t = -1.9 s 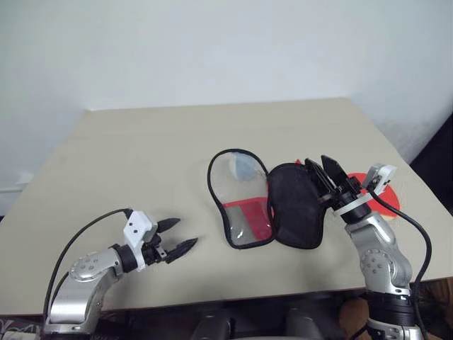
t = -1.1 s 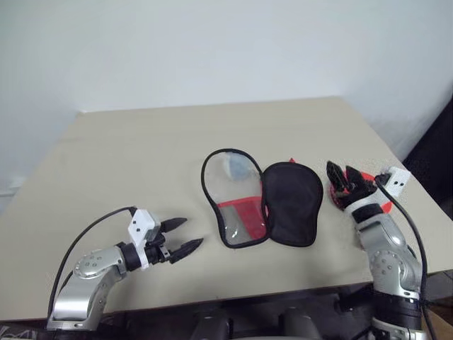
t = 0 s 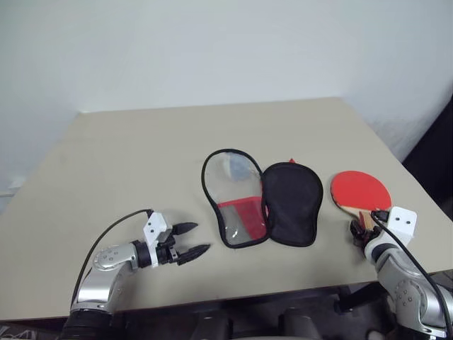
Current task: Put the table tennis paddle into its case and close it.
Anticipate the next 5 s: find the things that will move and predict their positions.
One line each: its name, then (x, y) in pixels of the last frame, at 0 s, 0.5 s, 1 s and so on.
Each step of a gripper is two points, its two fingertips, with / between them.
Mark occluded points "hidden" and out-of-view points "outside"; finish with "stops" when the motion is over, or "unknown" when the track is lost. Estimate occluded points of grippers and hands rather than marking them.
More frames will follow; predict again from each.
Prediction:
red table tennis paddle: (362, 200) (364, 198) (317, 166) (292, 188) (298, 189) (300, 192) stops
red and black paddle case: (262, 200) (262, 200) (262, 200) (260, 200) (263, 198) (266, 197) (266, 197) (266, 197) (273, 195) (292, 199) (297, 200)
left gripper: (198, 225)/(211, 245) (198, 226)/(212, 246) (200, 225)/(213, 246) (202, 230)/(215, 251) (209, 219)/(223, 241) (213, 211)/(229, 235) (184, 194)/(202, 211) (188, 181)/(204, 198) (227, 178)/(240, 199) (253, 185)/(270, 201) (274, 204)/(287, 209)
right gripper: (352, 220)/(373, 213) (358, 219)/(371, 215) (314, 191)/(325, 188) (294, 211)/(305, 208) (299, 209)/(310, 206) (289, 202)/(310, 202) (297, 181)/(323, 178) (319, 159)/(340, 158) (335, 147)/(354, 153) (345, 141)/(363, 150) (348, 141)/(368, 150)

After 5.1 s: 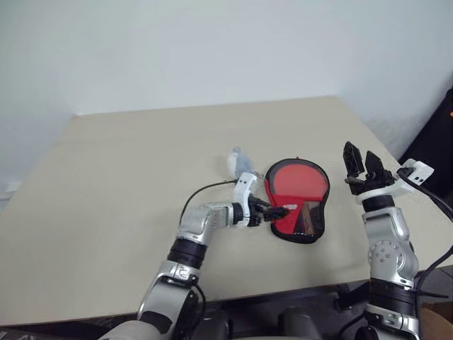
red table tennis paddle: (300, 193) (300, 193) (300, 193) (293, 212) (291, 223) stops
red and black paddle case: (297, 200) (300, 200) (297, 200) (290, 221) (289, 235) stops
blue and white plush keychain: (239, 164) (242, 165) (240, 164) (243, 179) (243, 186) stops
left gripper: (277, 208)/(290, 211) (285, 212)/(294, 208) (279, 214)/(283, 211) (271, 239)/(276, 237) (269, 254)/(273, 253) (273, 252)/(285, 249) (263, 205)/(279, 220) (272, 211)/(290, 231) (274, 215)/(290, 235) stops
right gripper: (348, 141)/(368, 150) (351, 146)/(373, 156) (350, 150)/(372, 161) (345, 155)/(368, 164) (338, 159)/(361, 166) (334, 161)/(357, 169) (331, 159)/(353, 166) (331, 158)/(351, 166) (294, 157)/(314, 160) (250, 157)/(268, 153) (236, 182)/(252, 176)

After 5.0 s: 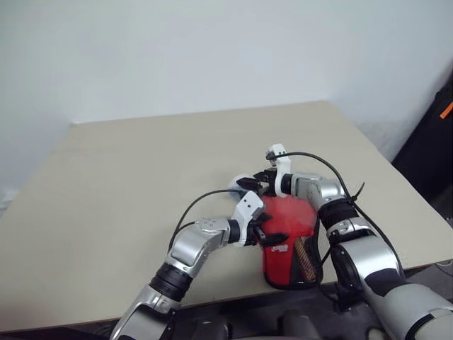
red table tennis paddle: (291, 225) (291, 225) (291, 225) (292, 225) (292, 225) (296, 225) (299, 225) stops
red and black paddle case: (289, 237) (289, 237) (289, 237) (289, 237) (290, 237) (294, 237) (296, 238) (300, 240) stops
blue and white plush keychain: (242, 188) (243, 188) (253, 175) (290, 178) (327, 181) (349, 203) (358, 236) (362, 277) (369, 299) (347, 248) (345, 245)
left gripper: (273, 217)/(290, 237) (273, 215)/(290, 234) (273, 215)/(290, 234) (274, 215)/(291, 234) (275, 215)/(292, 234) (278, 216)/(294, 235) (280, 217)/(295, 236) (283, 219)/(298, 238) stops
right gripper: (236, 182)/(252, 176) (236, 190)/(242, 186) (249, 177)/(254, 174) (287, 180)/(292, 176) (325, 183)/(329, 179) (347, 204)/(352, 201) (355, 238)/(360, 236) (359, 279)/(365, 276) (367, 300)/(373, 297) (344, 250)/(350, 248) (338, 246)/(349, 243)

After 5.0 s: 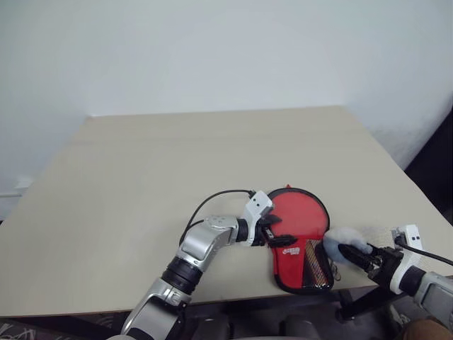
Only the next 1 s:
left gripper: (282, 220)/(297, 239) (282, 220)/(297, 239) (231, 193)/(248, 210)
right gripper: (338, 246)/(349, 243) (351, 210)/(369, 210) (319, 173)/(331, 163)

